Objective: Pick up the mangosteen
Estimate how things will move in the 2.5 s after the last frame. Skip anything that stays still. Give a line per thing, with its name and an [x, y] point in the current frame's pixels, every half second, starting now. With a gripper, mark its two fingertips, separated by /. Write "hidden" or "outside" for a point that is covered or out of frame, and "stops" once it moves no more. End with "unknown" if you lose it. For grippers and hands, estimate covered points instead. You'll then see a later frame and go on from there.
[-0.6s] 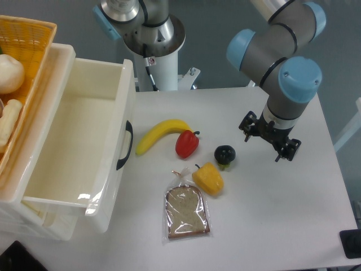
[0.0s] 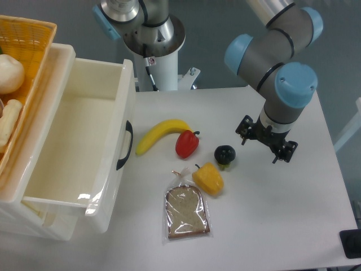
gripper: [274, 159]/[246, 142] [261, 159]/[234, 144] [250, 161]/[225, 146] [240, 161]/[216, 146] [235, 158]/[220, 148] [235, 158]/[228, 153]

